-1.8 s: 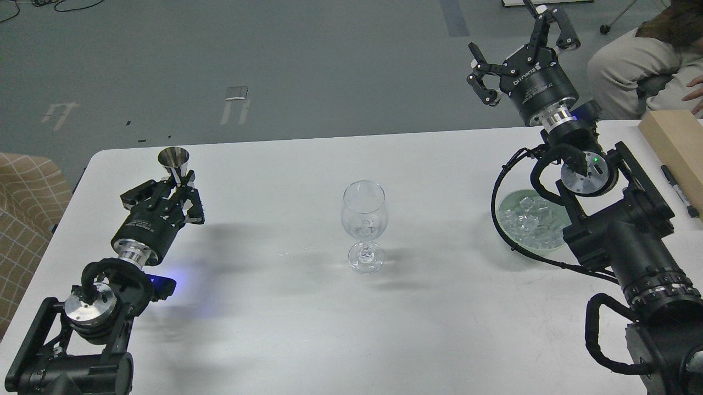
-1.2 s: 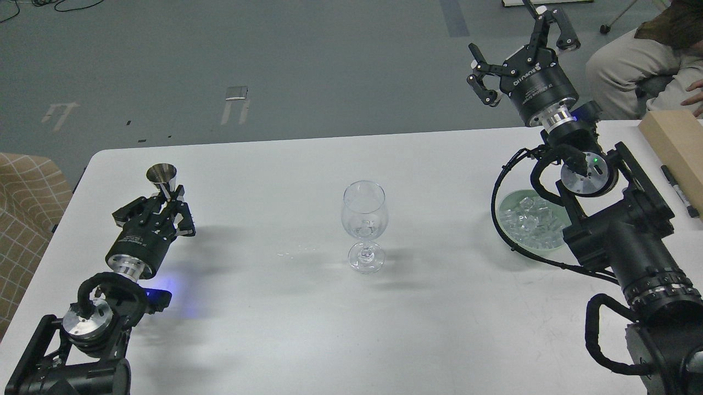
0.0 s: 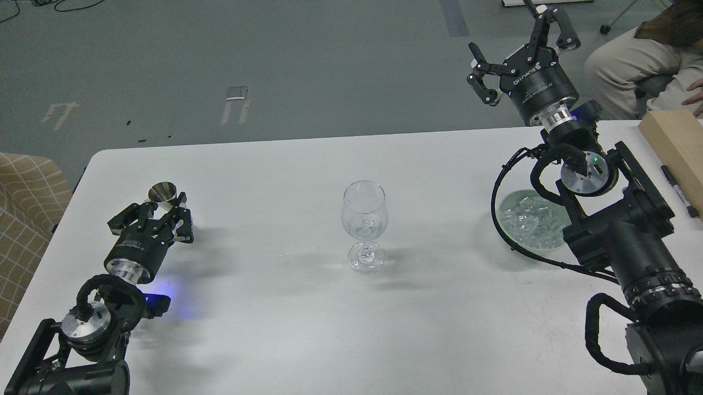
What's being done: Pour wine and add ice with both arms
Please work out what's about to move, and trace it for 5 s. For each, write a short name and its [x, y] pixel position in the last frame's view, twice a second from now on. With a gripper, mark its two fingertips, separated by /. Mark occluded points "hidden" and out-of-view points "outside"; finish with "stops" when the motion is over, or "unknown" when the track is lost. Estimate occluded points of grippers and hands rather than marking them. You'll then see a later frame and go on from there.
robot's left gripper: [159, 192]/[181, 195] [158, 193]/[182, 195] [154, 194]/[185, 198] [148, 195]/[190, 200] [140, 186]/[187, 193] [116, 154]/[169, 166] [74, 78]/[139, 103] [161, 50]/[213, 93] [188, 63]/[230, 103] [162, 40]/[209, 81] [175, 53]/[219, 96]

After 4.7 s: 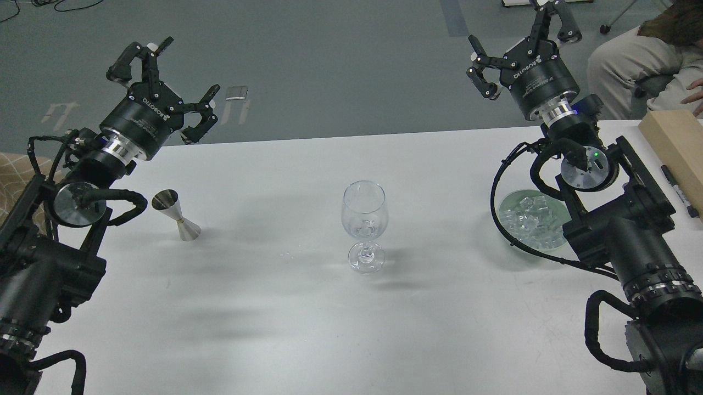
robot's left gripper: [169, 40]/[214, 84] [180, 73]/[221, 114] [178, 76]/[220, 116] [181, 63]/[221, 106] [185, 70]/[225, 112] [178, 71]/[222, 110] [184, 72]/[228, 111] [188, 69]/[233, 109] stops
robot's right gripper: outside/[473, 36] outside/[473, 35] outside/[472, 35] outside/[472, 35] [478, 11]/[437, 58] [473, 17]/[447, 70] [500, 4]/[483, 59] [533, 21]/[525, 73] [522, 61]/[544, 90] [521, 96]/[555, 106] [532, 154]/[569, 146]

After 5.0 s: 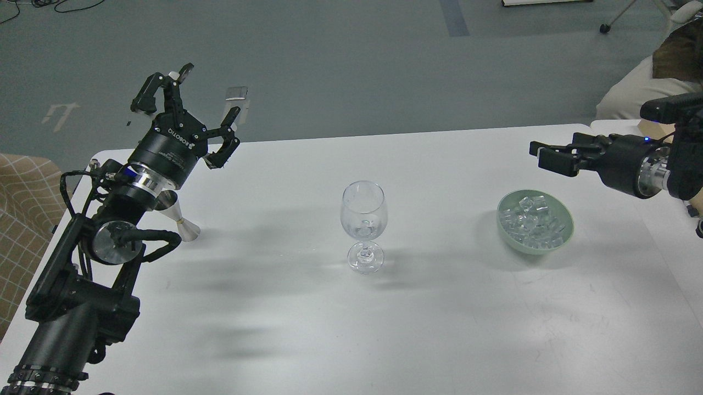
clear ice cube: [522, 216] [522, 216] [522, 216] [522, 216] [522, 216] [521, 213] [521, 206] [520, 198] [508, 174] [486, 146] [456, 134]
robot's right gripper: [532, 152]/[569, 144] [534, 197]/[568, 185] [523, 219]/[553, 207] [519, 222]/[544, 212] [517, 226]/[542, 216] [514, 224]/[532, 217] [524, 224]/[524, 224] [519, 205]/[519, 205] [508, 173]/[508, 173] [485, 144]/[485, 144] [451, 132]/[451, 132]

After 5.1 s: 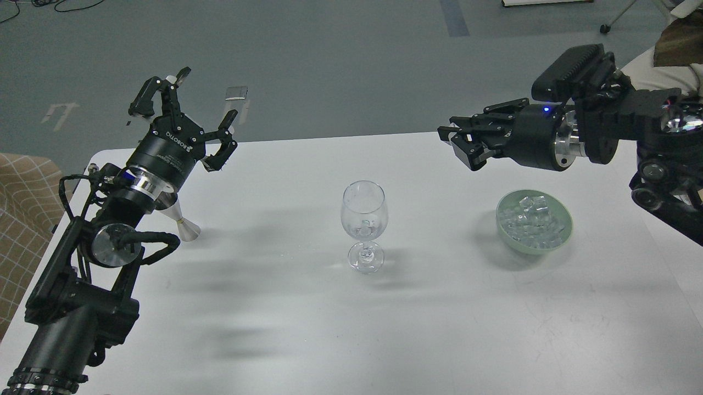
clear ice cube: [449, 132] [419, 121] [406, 114] [396, 106] [385, 123] [362, 155] [364, 163] [367, 172] [370, 181] [366, 224] [365, 227]
robot's right gripper: [441, 135]/[441, 135] [412, 124]/[412, 124] [392, 121]/[392, 121] [387, 96]/[387, 96] [378, 129]/[378, 129] [354, 162]/[354, 162] [357, 168]/[357, 168] [361, 181]/[361, 181] [364, 191]/[366, 187] [358, 198]/[373, 174] [346, 193]/[370, 151]

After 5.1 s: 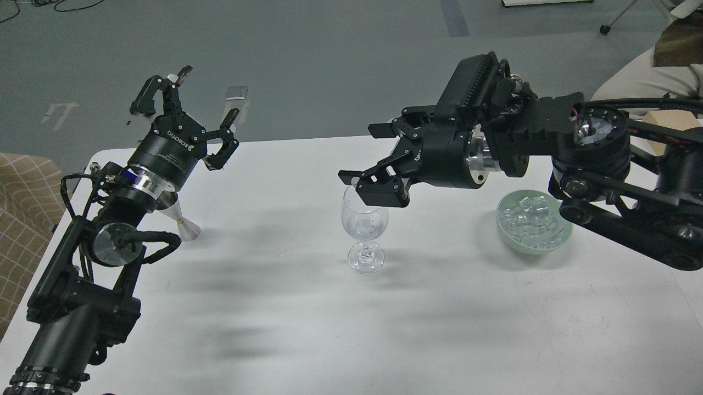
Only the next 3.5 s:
robot's right gripper: [344, 184]/[372, 138] [356, 130]/[392, 96] [433, 12]/[454, 35] outside/[475, 11] outside/[439, 43] outside/[437, 41] outside/[433, 52] outside/[452, 46]

